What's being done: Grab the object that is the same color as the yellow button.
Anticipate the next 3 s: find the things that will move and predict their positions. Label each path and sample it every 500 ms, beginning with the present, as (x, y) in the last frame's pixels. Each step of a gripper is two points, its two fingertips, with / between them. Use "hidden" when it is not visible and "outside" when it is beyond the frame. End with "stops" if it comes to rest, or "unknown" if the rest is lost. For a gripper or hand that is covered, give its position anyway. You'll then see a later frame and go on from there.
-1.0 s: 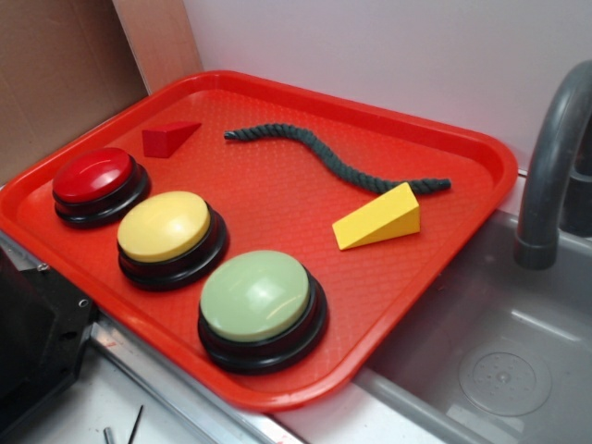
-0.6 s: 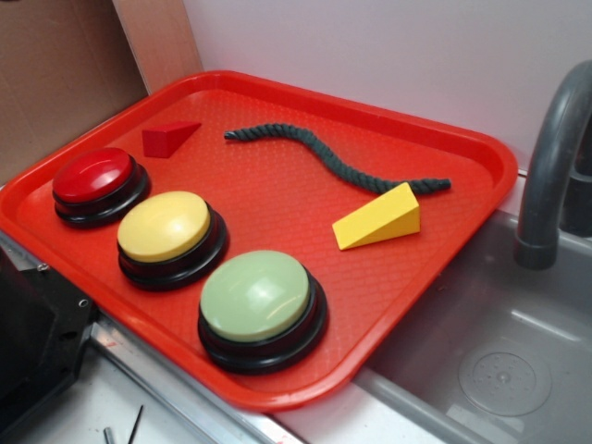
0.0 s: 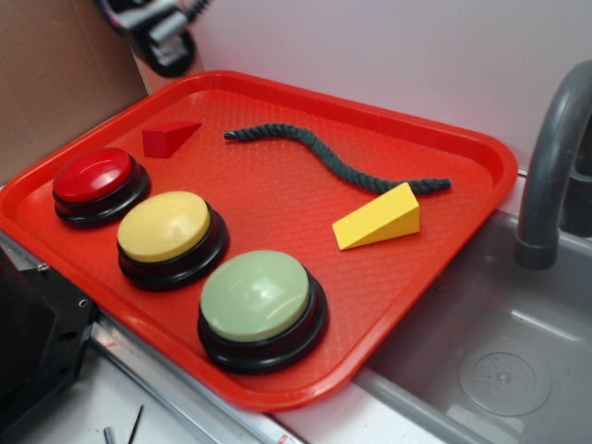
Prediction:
yellow wedge block: (381, 219) (381, 219) (381, 219) (380, 216) (377, 214) (306, 99) (263, 31)
robot's right gripper: (148, 37)/(181, 66) (295, 111)/(340, 145) (376, 179)/(415, 218) (406, 197)/(442, 237) (410, 202)/(434, 233) (350, 127)/(384, 147) outside

